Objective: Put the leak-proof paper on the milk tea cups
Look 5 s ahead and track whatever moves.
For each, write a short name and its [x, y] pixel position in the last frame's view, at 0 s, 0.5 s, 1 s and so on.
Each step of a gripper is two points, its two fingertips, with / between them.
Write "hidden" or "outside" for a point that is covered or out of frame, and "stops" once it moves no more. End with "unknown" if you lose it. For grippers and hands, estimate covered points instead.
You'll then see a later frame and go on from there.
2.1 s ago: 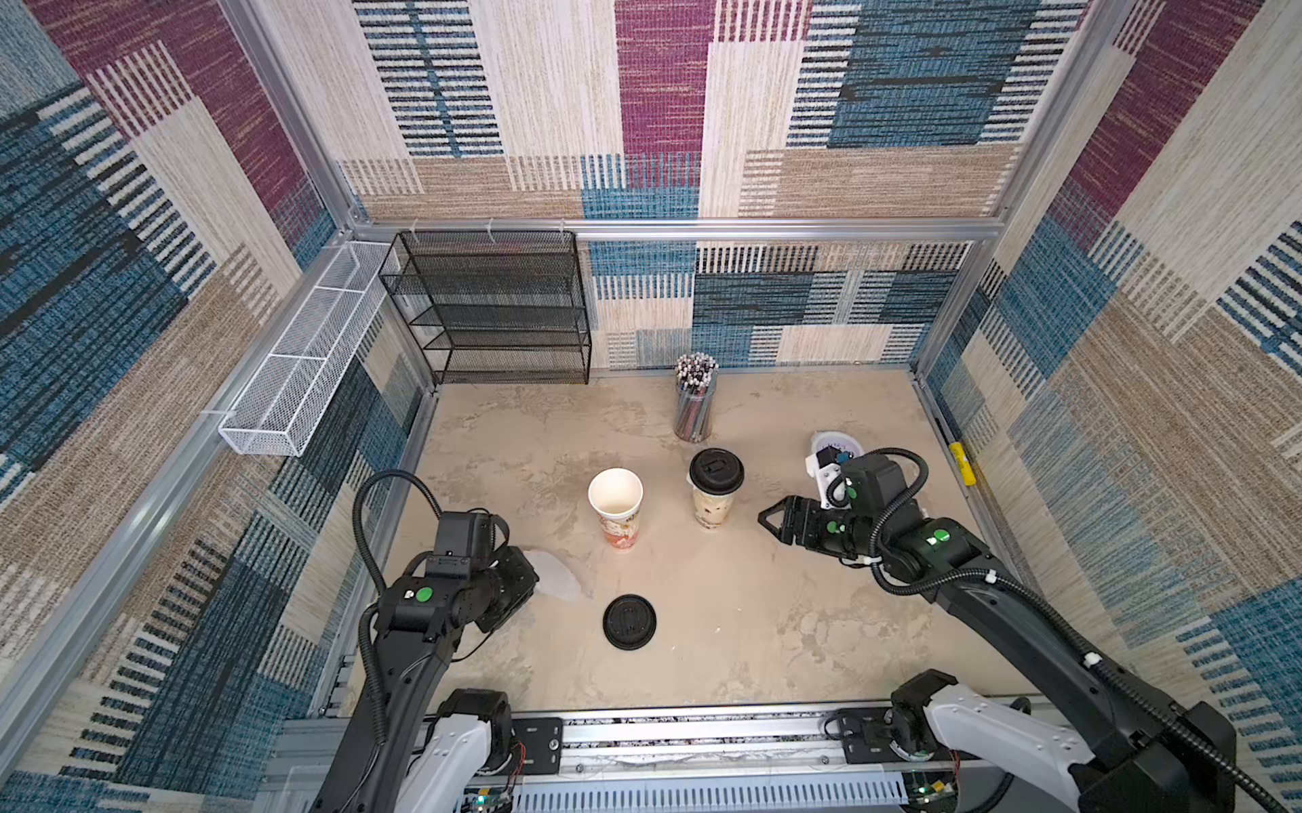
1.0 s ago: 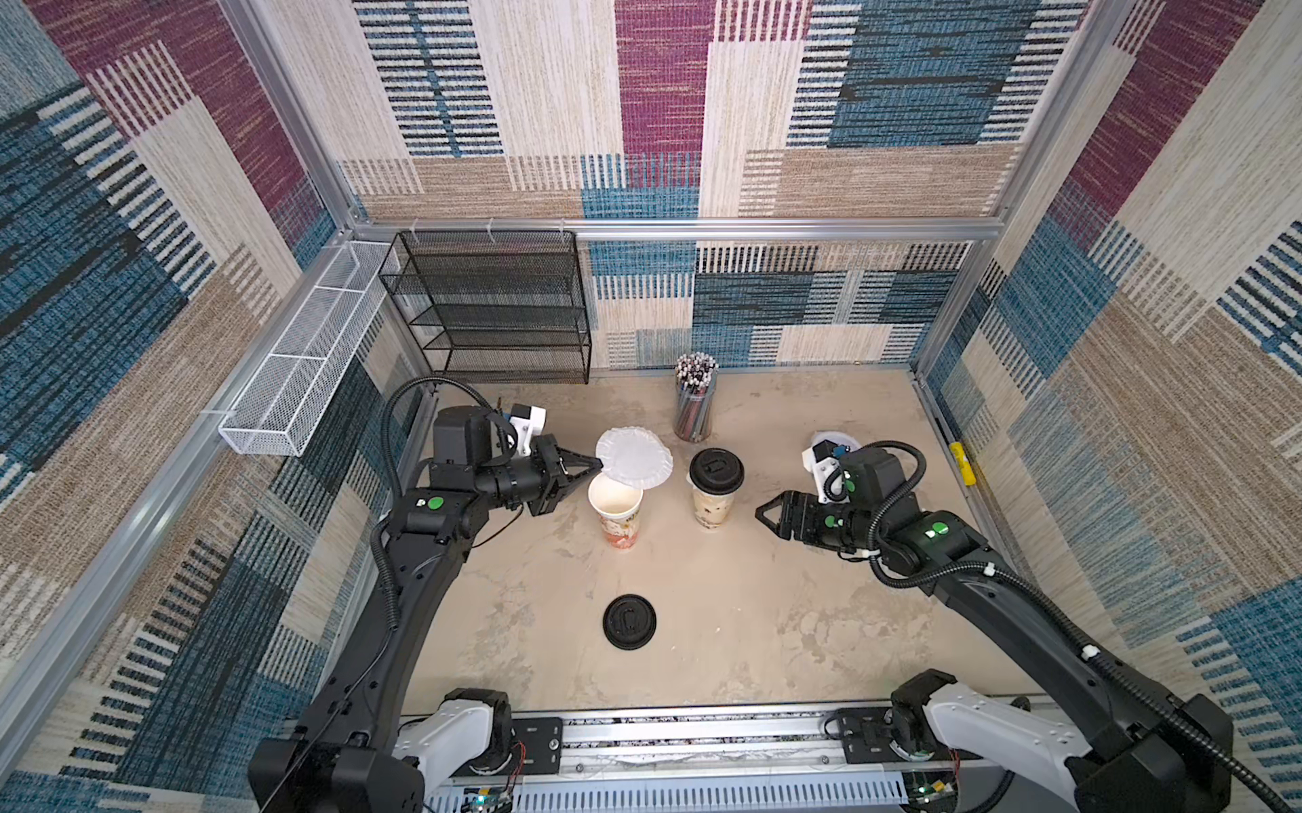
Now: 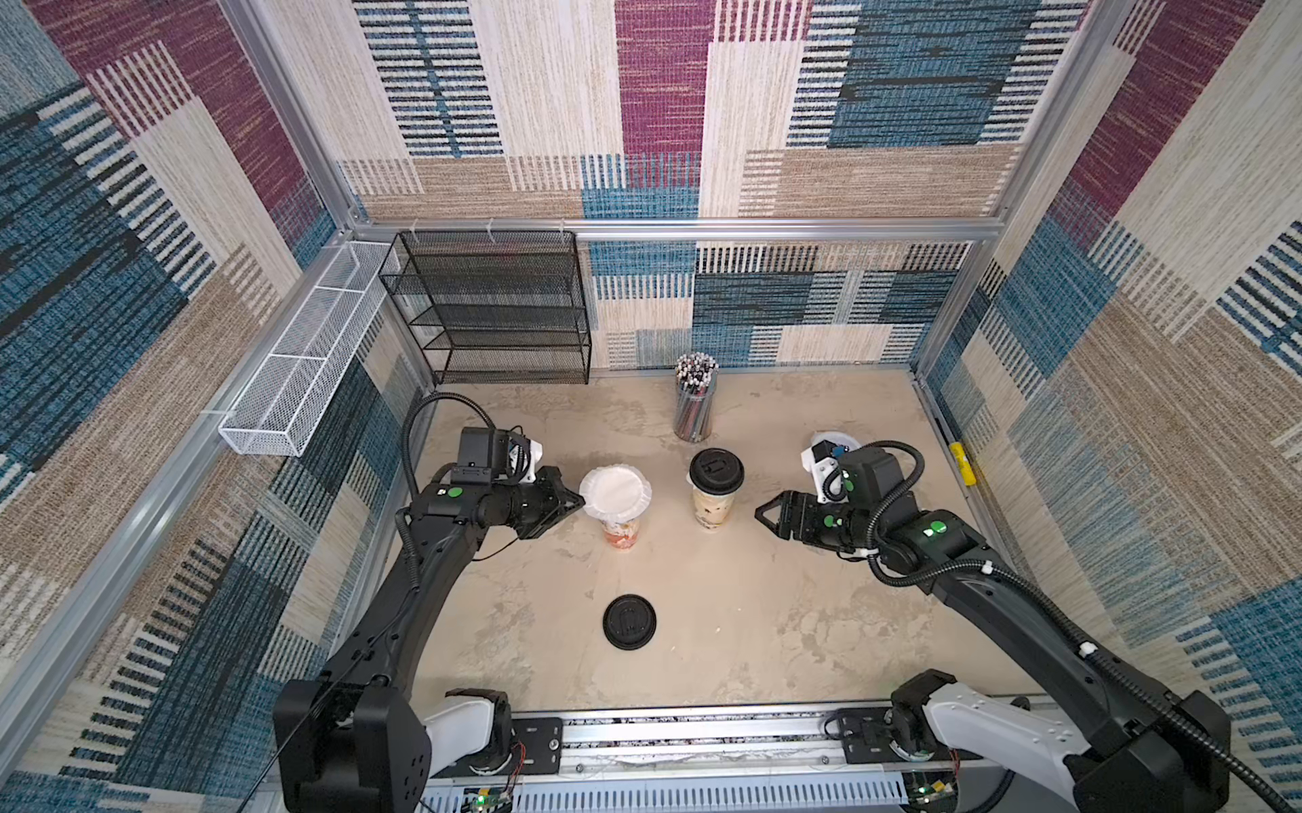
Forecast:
black cup lid: [629, 622] [629, 622] [629, 622] [629, 622] [629, 622] [629, 622] [627, 622] [627, 617] [617, 577] [602, 488] [605, 486]
robot's left gripper: [583, 500]/[583, 500] [583, 500]/[584, 499] [564, 496]/[585, 479] [506, 534]/[535, 509] [494, 556]/[522, 527] [495, 557]/[522, 528] [496, 557]/[523, 529] [496, 556]/[522, 529] [497, 554]/[523, 526] [506, 546]/[530, 519] [513, 545]/[537, 519]
robot's right gripper: [756, 513]/[786, 521] [757, 513]/[786, 522] [751, 508]/[783, 513] [667, 626]/[687, 580] [630, 646]/[641, 593] [624, 644]/[637, 596] [621, 641]/[632, 599] [623, 639]/[633, 600] [612, 603]/[624, 559] [591, 490]/[621, 461] [593, 491]/[621, 464]

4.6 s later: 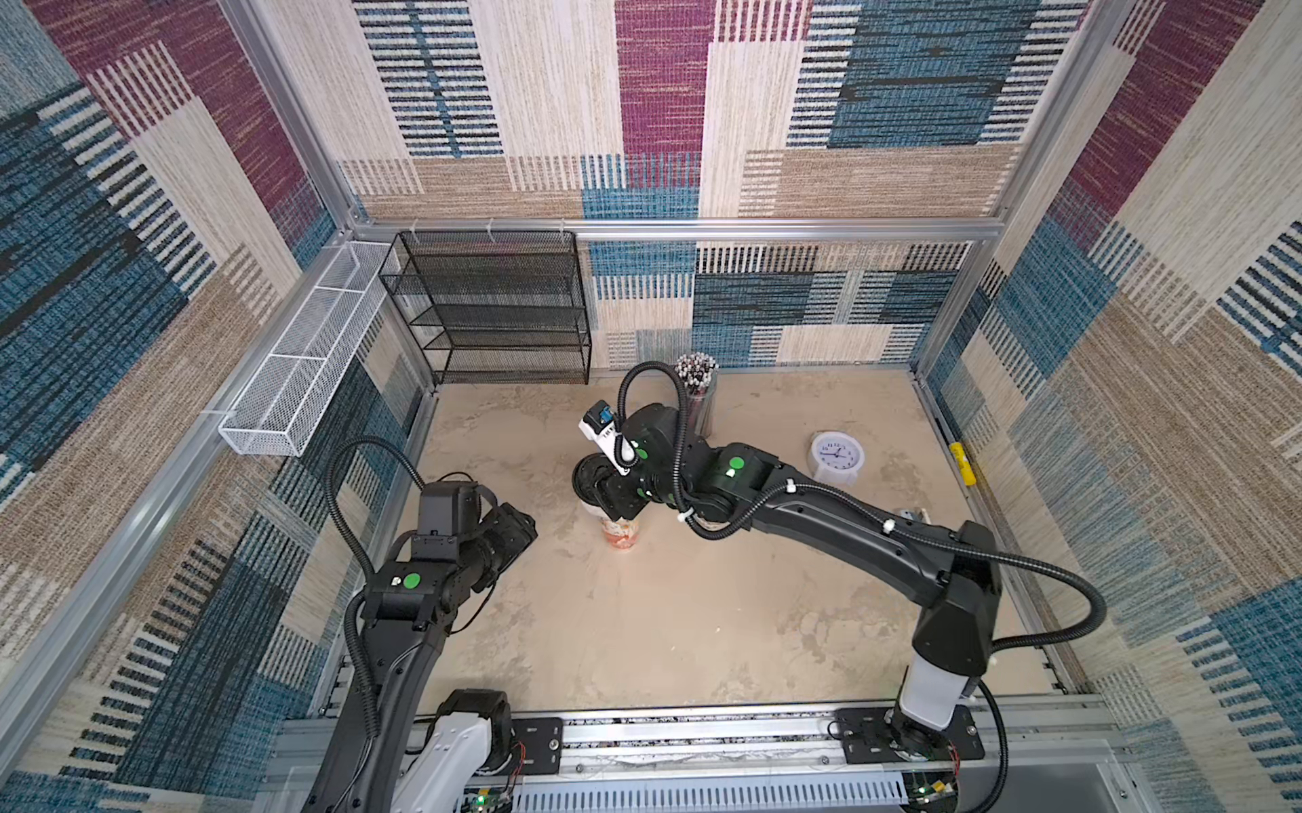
robot's left gripper: [506, 545]/[531, 519] [514, 545]/[538, 519] [517, 545]/[540, 519] [536, 528]/[559, 503] [576, 508]/[599, 479] [590, 509]/[609, 488] stops
robot's right gripper: [588, 486]/[617, 458] [596, 493]/[624, 467] [599, 498]/[626, 471] [606, 501]/[633, 474] [604, 503]/[630, 476] [604, 506]/[630, 478] [603, 501]/[633, 470] [621, 471]/[645, 458] [633, 499]/[655, 490] [632, 511]/[654, 502] [644, 524]/[665, 515]

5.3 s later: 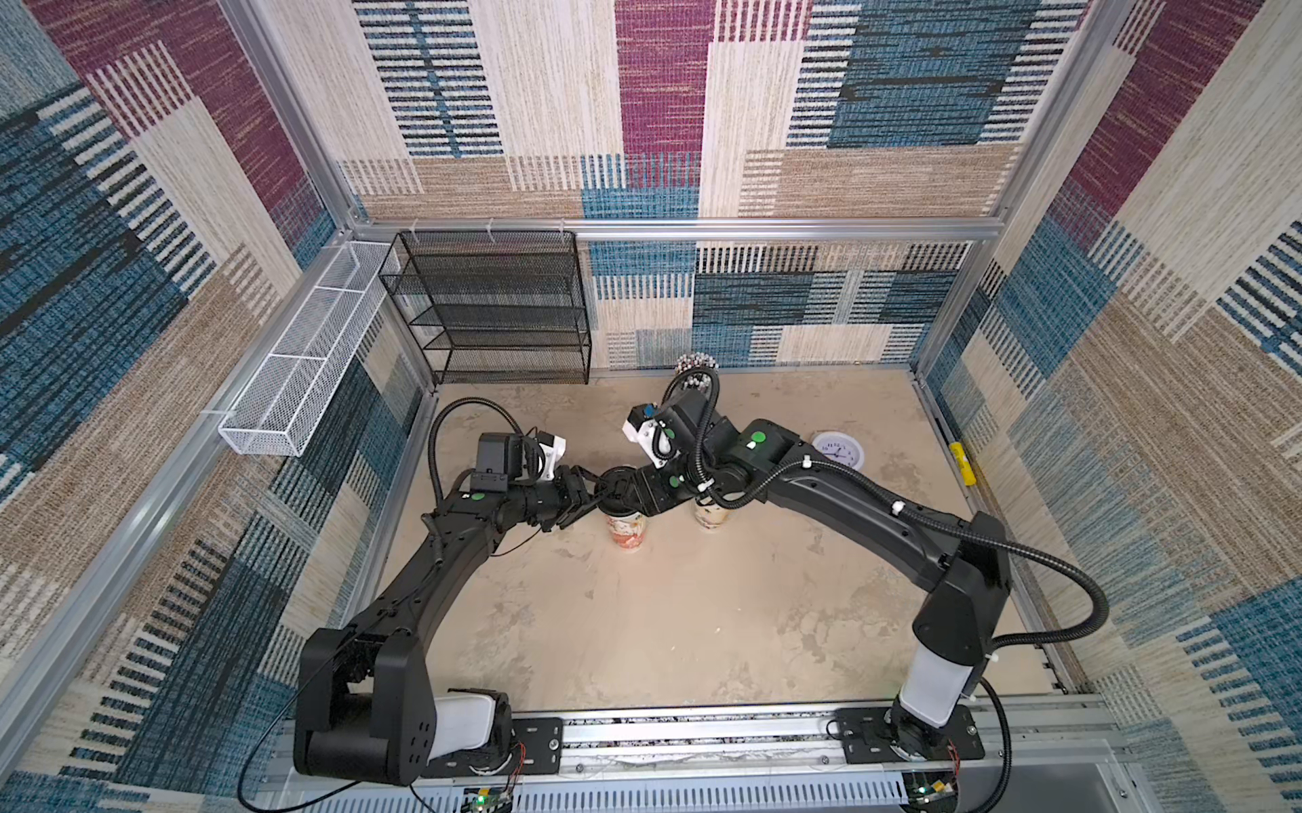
robot's right gripper: [623, 500]/[645, 491] [640, 453]/[655, 452] [636, 461]/[648, 463] [636, 472]/[647, 473] [635, 478]/[645, 478] [634, 459]/[646, 458] [648, 489]/[658, 488] [645, 501]/[654, 501] [639, 508]/[649, 507] [631, 510]/[645, 510] [624, 509]/[642, 510]

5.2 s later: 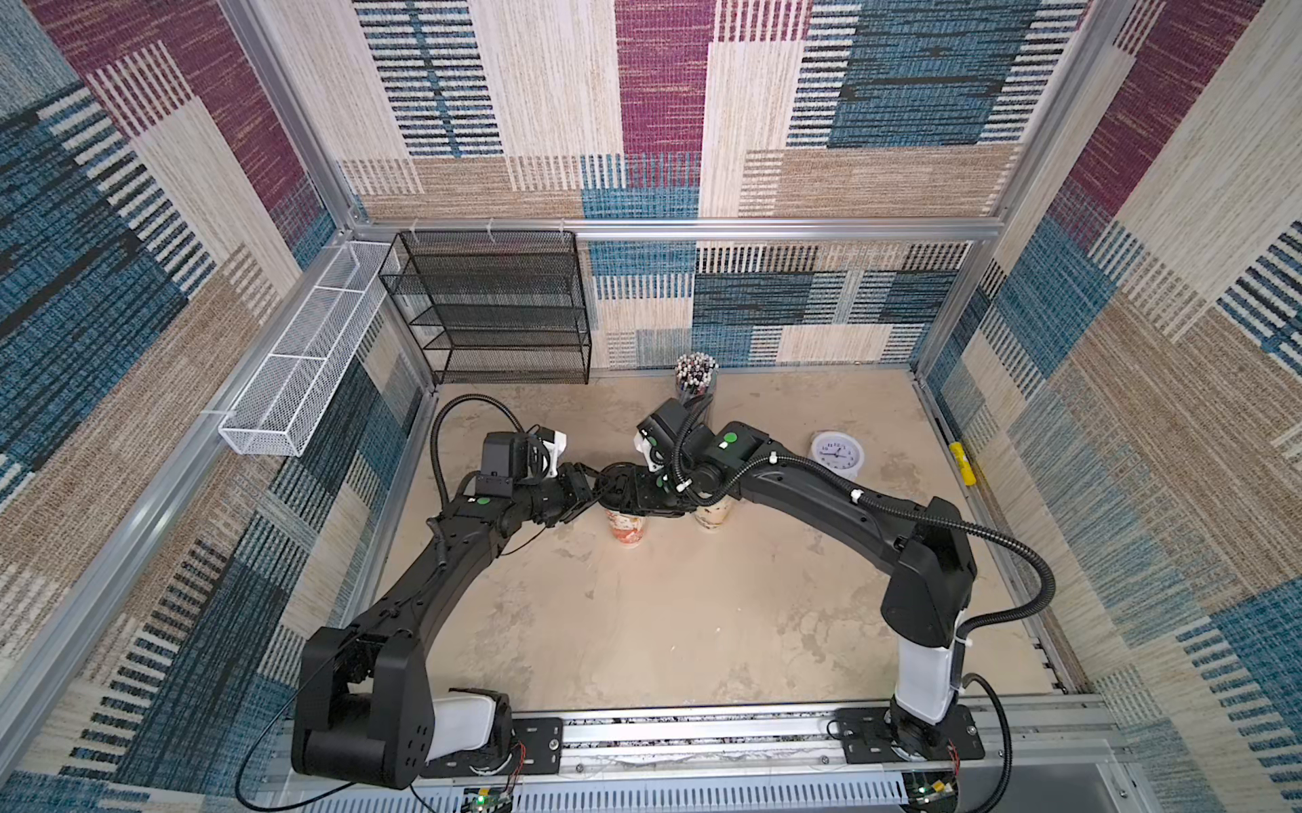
robot's left gripper: [601, 501]/[615, 489] [601, 500]/[615, 488] [588, 503]/[610, 485] [579, 500]/[611, 473] [590, 509]/[609, 492] [583, 507]/[603, 489] [576, 506]/[598, 488] [544, 484]/[575, 460] [540, 501]/[571, 476] [471, 519]/[523, 491] [468, 532]/[520, 519]
robot's right gripper: [623, 508]/[643, 509] [618, 483]/[650, 482] [651, 476]/[679, 476] [667, 474]/[693, 474] [667, 475]/[693, 476] [615, 476]/[645, 477] [601, 482]/[627, 482] [596, 481]/[622, 480] [597, 469]/[629, 468] [719, 414]/[765, 407] [844, 504]/[897, 509]

